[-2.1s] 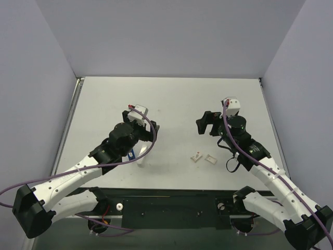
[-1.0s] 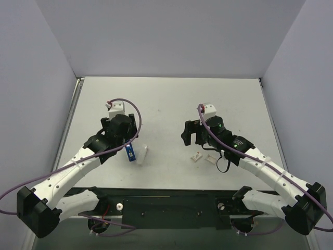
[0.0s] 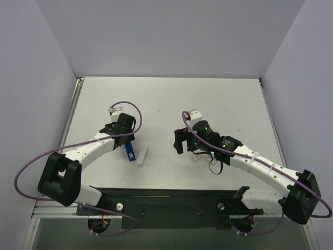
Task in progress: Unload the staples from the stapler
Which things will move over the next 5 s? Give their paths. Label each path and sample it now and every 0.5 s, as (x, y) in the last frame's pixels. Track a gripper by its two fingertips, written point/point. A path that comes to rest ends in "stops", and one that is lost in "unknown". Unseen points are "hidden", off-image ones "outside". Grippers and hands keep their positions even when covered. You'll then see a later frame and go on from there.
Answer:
blue stapler: (129, 147) (129, 147) (129, 147) (128, 147) (128, 139) (135, 137) (146, 149) (158, 171) (160, 176) stops
robot's left gripper: (116, 140)/(128, 136) (119, 139)/(130, 136) (120, 137)/(129, 134) (121, 135)/(127, 133) (121, 130)/(127, 129) (126, 123)/(132, 121) (145, 132)/(149, 134) (160, 157)/(162, 161) (162, 162)/(162, 168) stops
robot's right gripper: (175, 145)/(190, 139) (172, 145)/(187, 139) (170, 148)/(184, 141) (168, 150)/(182, 142) (169, 149)/(183, 142) (174, 148)/(188, 140) (180, 154)/(192, 143) (181, 170)/(185, 154) (173, 174)/(174, 159) (167, 174)/(167, 161) (164, 175)/(164, 165)

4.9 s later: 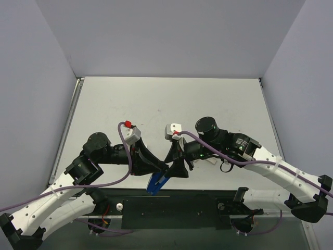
blue stapler: (160, 178) (160, 179) (161, 181) (163, 179) (166, 172) (167, 165) (166, 162) (166, 159) (165, 157) (165, 153) (164, 147)
robot's left gripper: (161, 163)/(161, 169) (161, 165)/(161, 171) (161, 165)/(161, 172) (163, 162)/(163, 168) (166, 155)/(167, 161) (167, 150)/(169, 155) (166, 146)/(169, 151) (164, 143)/(167, 148) (163, 139)/(167, 143) (164, 132)/(168, 136) (165, 125)/(169, 128)
robot's right gripper: (165, 175)/(164, 164) (163, 172)/(163, 171) (169, 177)/(169, 175) (171, 178)/(172, 172) (178, 168)/(180, 161) (176, 150)/(176, 150) (173, 147)/(173, 147) stops

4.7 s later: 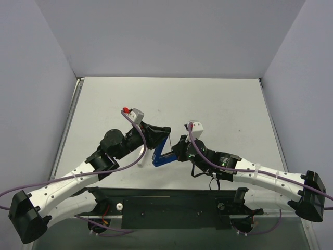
blue stapler: (165, 150) (164, 145) (164, 142) (165, 141) (166, 139) (167, 135) (166, 131) (166, 130) (167, 129) (163, 129) (158, 132)
robot's left gripper: (164, 128)/(168, 132) (165, 122)/(169, 125) (163, 113)/(167, 116) (163, 112)/(168, 114) (166, 111)/(172, 113) (171, 106)/(177, 108) (173, 100)/(179, 102) (170, 96)/(175, 98) (164, 98)/(170, 99) (157, 100)/(163, 102) (146, 105)/(152, 105)
robot's right gripper: (173, 148)/(173, 148) (171, 147)/(171, 147) (169, 150)/(169, 150) (168, 148)/(168, 148) (166, 142)/(166, 142) (166, 140)/(166, 140) (163, 144)/(163, 144) (164, 141)/(164, 141) (173, 139)/(173, 139) (182, 147)/(182, 147) (174, 163)/(174, 163)

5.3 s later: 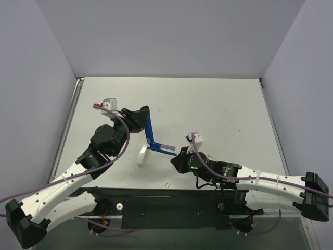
blue stapler: (155, 135) (151, 142) (151, 145) (154, 154) (157, 165) (157, 169) (162, 175) (174, 183) (173, 182) (171, 181) (171, 180)
robot's left gripper: (142, 110)/(148, 109) (137, 118)/(142, 117) (143, 129)/(147, 129) (148, 137)/(152, 138) (157, 148)/(159, 152) (159, 154)/(160, 160) (162, 155)/(162, 161) (172, 171)/(171, 177) (170, 171)/(169, 177) (169, 167)/(169, 173) (169, 166)/(169, 173)
robot's right gripper: (171, 161)/(171, 161) (171, 158)/(171, 158) (168, 153)/(168, 153) (171, 154)/(171, 154) (175, 170)/(175, 170) (172, 179)/(172, 179) (164, 178)/(164, 178) (151, 175)/(151, 175) (163, 176)/(163, 176) (181, 182)/(181, 182) (179, 182)/(179, 182)

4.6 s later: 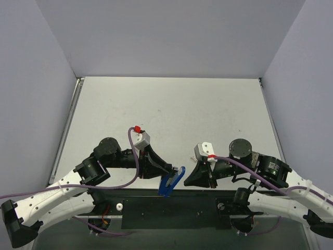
blue stapler: (171, 180) (171, 180) (169, 180) (167, 180) (166, 181) (166, 181) (162, 160) (151, 130) (137, 112) (131, 115) (126, 118)
robot's left gripper: (169, 166)/(169, 173) (169, 166)/(169, 173) (165, 165)/(166, 172) (165, 166)/(165, 173) (167, 169)/(167, 176) (166, 168)/(166, 175) (160, 155)/(162, 161) (148, 119)/(155, 121) (132, 101)/(139, 102) (123, 105)/(129, 105) (123, 107)/(129, 107)
robot's right gripper: (183, 183)/(183, 183) (177, 182)/(177, 182) (178, 182)/(178, 182) (173, 178)/(173, 178) (169, 180)/(169, 180) (171, 180)/(171, 180) (180, 172)/(180, 172) (184, 164)/(184, 164) (180, 164)/(180, 164) (180, 166)/(180, 166) (179, 168)/(179, 168)

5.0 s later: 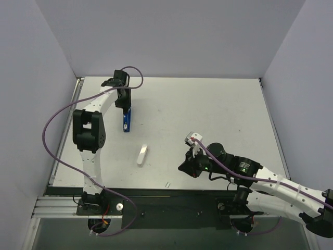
white stapler: (142, 155) (142, 155) (142, 155) (142, 155) (142, 155) (142, 155) (142, 155) (142, 155) (144, 156) (157, 163) (166, 173)
robot's left gripper: (123, 108)/(129, 108) (123, 108)/(129, 108) (119, 114)/(131, 114) (119, 100)/(135, 99) (130, 124)/(147, 126) (134, 136)/(149, 140) (136, 142)/(151, 145) (137, 146)/(149, 150) (141, 149)/(147, 151) (159, 152)/(164, 154) (171, 164)/(173, 168)
robot's right gripper: (179, 168)/(179, 168) (176, 169)/(176, 169) (176, 170)/(179, 167) (178, 173)/(182, 169) (182, 175)/(189, 170) (187, 176)/(194, 170) (187, 176)/(194, 170) (186, 177)/(193, 171) (185, 176)/(192, 171) (185, 174)/(192, 168) (184, 173)/(189, 164)

